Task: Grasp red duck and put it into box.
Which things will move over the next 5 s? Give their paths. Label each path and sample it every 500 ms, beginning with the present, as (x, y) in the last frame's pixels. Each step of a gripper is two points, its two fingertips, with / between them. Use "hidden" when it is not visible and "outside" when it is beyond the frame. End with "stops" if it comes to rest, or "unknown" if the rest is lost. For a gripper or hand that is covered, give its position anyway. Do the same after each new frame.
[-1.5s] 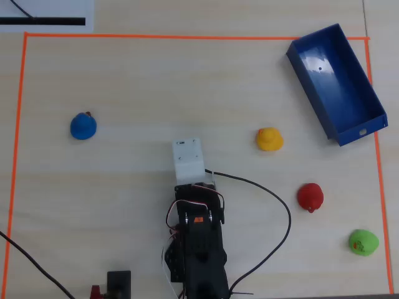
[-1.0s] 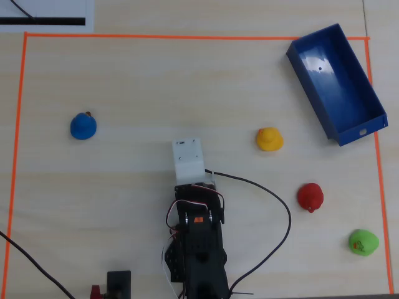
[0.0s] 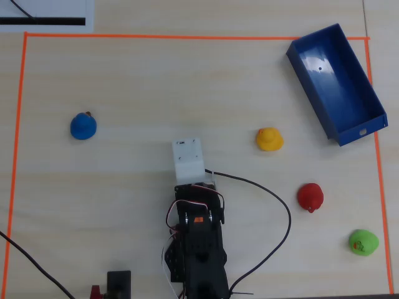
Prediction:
gripper: (194, 186)/(194, 186) (194, 186)/(194, 186) (194, 186)/(194, 186) (194, 185)/(192, 186) (197, 184)/(197, 184) (228, 149)/(225, 148) (319, 161)/(309, 152) (336, 202)/(323, 186) (321, 206)/(307, 189) (328, 208)/(314, 191) (324, 215)/(311, 198)

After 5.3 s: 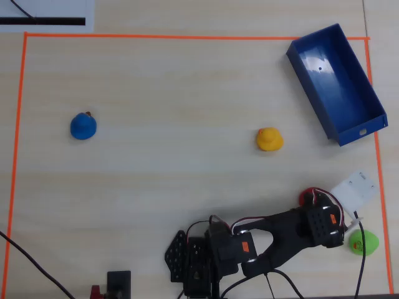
red duck: (311, 199) (312, 199) (315, 200) (327, 201) (335, 163) (342, 115) (345, 88) (342, 91) stops
gripper: (324, 217)/(311, 199) (320, 217)/(306, 200) (321, 216)/(308, 199) (325, 213)/(321, 209) (351, 156)/(348, 151) (354, 93)/(350, 89) (348, 95)/(345, 91) (346, 101)/(337, 90) (351, 82)/(344, 68) (260, 100)/(260, 100) (211, 158)/(211, 158)

